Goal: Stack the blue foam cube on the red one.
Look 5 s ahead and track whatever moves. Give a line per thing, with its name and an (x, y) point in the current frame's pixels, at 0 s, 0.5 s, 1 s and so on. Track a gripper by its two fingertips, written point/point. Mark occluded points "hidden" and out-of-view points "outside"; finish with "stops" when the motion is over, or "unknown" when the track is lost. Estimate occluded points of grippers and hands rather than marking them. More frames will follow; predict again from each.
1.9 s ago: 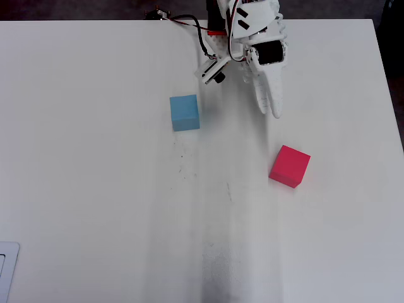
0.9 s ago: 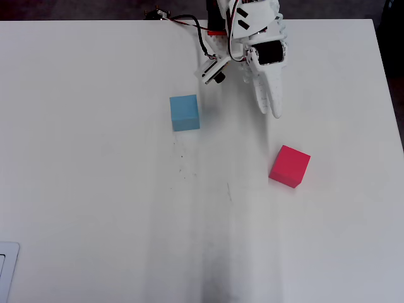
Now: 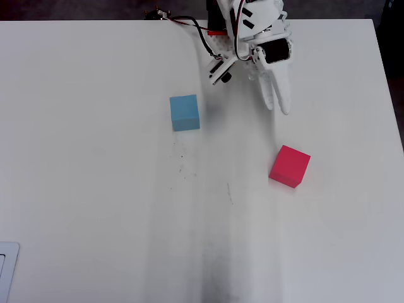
blue foam cube: (185, 113) (185, 113) (185, 113) (185, 113) (185, 113) (185, 114) (185, 115) (186, 114) (213, 112) (263, 120) (291, 139)
white robot gripper: (286, 114)/(271, 109) (241, 107)/(234, 101) (196, 100)/(196, 93) (193, 112)/(193, 97) (191, 124)/(191, 101) (189, 125)/(189, 105) (186, 127)/(187, 109) (185, 125)/(187, 109) (215, 123)/(212, 107) (271, 131)/(261, 115) (301, 151)/(288, 133)

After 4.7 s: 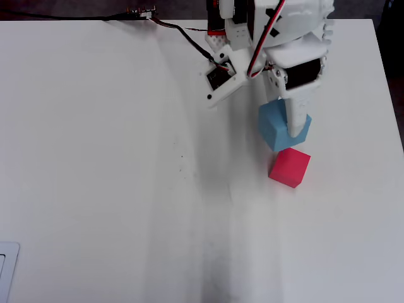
blue foam cube: (285, 124) (295, 148) (296, 158) stops
white robot gripper: (294, 136)/(282, 121) (306, 162)/(292, 142) (307, 172)/(292, 153) (307, 171)/(293, 151) (292, 147)/(279, 128) (276, 123)/(265, 104) (261, 108)/(252, 93) (247, 109)/(241, 101) (259, 114)/(251, 107) (263, 116)/(254, 110) (266, 119)/(256, 114)

